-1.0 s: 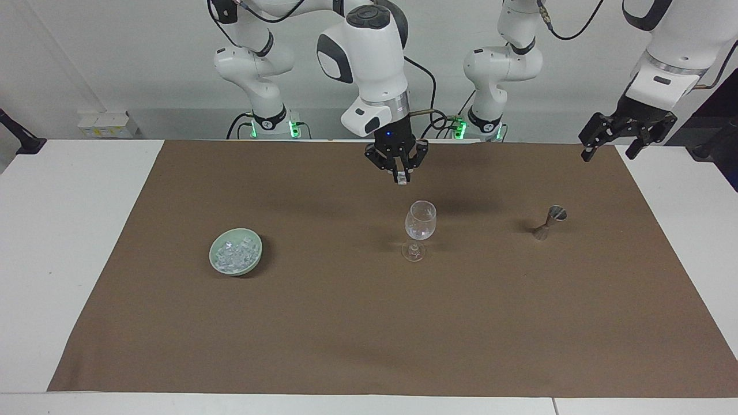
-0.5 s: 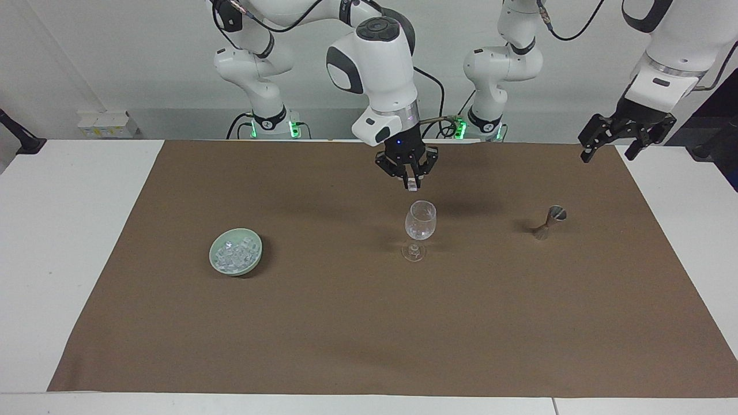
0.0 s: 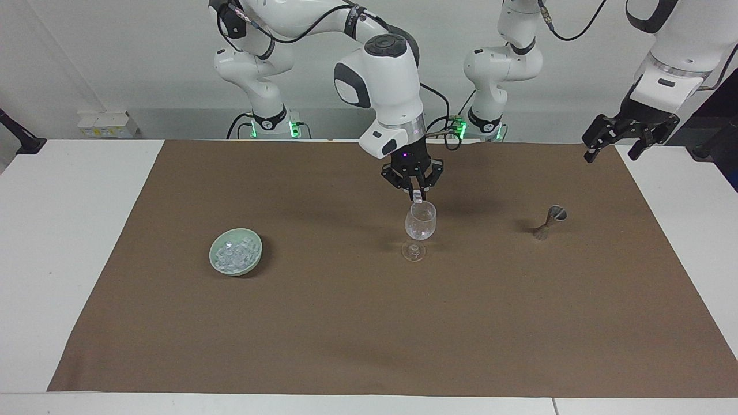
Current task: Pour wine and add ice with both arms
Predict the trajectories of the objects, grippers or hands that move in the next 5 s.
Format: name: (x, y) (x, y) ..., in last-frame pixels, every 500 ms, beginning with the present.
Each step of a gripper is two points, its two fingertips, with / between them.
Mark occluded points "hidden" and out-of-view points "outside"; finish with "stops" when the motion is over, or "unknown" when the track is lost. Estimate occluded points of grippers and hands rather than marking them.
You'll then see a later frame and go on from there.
clear ice cube: (417, 196) (419, 203) (421, 207) (423, 208) (424, 209) (422, 220) (421, 227) stops
robot's right gripper: (414, 198)/(423, 198) (415, 205)/(424, 204) (417, 210)/(426, 209) (420, 211)/(429, 210) (419, 212)/(432, 211) (411, 210)/(443, 207) (396, 204)/(436, 200) (347, 213)/(388, 211) (289, 207)/(333, 208) (215, 200)/(260, 203) (139, 190)/(184, 194)

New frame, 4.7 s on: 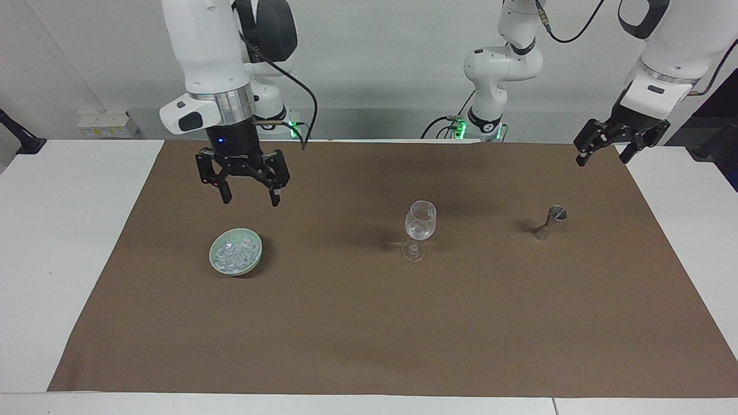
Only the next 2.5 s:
robot's right gripper: (183, 197)/(228, 200) (131, 185)/(176, 189) (115, 170)/(160, 171) (129, 164)/(172, 164) (137, 165)/(180, 164) (145, 165)/(188, 165)

